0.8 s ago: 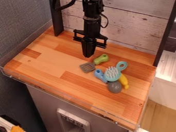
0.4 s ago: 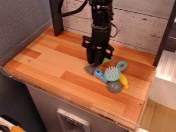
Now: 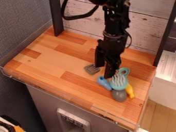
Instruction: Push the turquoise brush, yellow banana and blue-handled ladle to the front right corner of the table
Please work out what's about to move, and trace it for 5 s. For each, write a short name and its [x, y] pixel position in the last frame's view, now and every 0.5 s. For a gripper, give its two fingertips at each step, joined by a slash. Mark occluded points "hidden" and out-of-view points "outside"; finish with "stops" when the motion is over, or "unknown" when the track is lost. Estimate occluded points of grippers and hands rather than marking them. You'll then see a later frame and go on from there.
turquoise brush: [120, 80] [125, 83] [130, 87] [134, 90] [135, 91] stops
yellow banana: [127, 88] [129, 91] [131, 94] [132, 96] [134, 97] [136, 98] stops
blue-handled ladle: [113, 90] [115, 93] [116, 97] [118, 100] [117, 102] [116, 103] stops
black robot gripper: [98, 66]/[107, 78] [102, 68]/[113, 81] [106, 71]/[118, 84] [109, 73]/[122, 86] [112, 74]/[121, 85] [114, 76]/[119, 83] [114, 76]/[117, 80] [114, 75]/[116, 77] [114, 62]/[117, 63] [108, 47]/[111, 48] [91, 32]/[94, 32]

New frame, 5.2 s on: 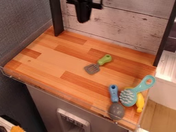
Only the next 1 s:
black robot gripper: [81, 22]/[84, 22] [60, 14]/[63, 14] [54, 17]/[57, 17]

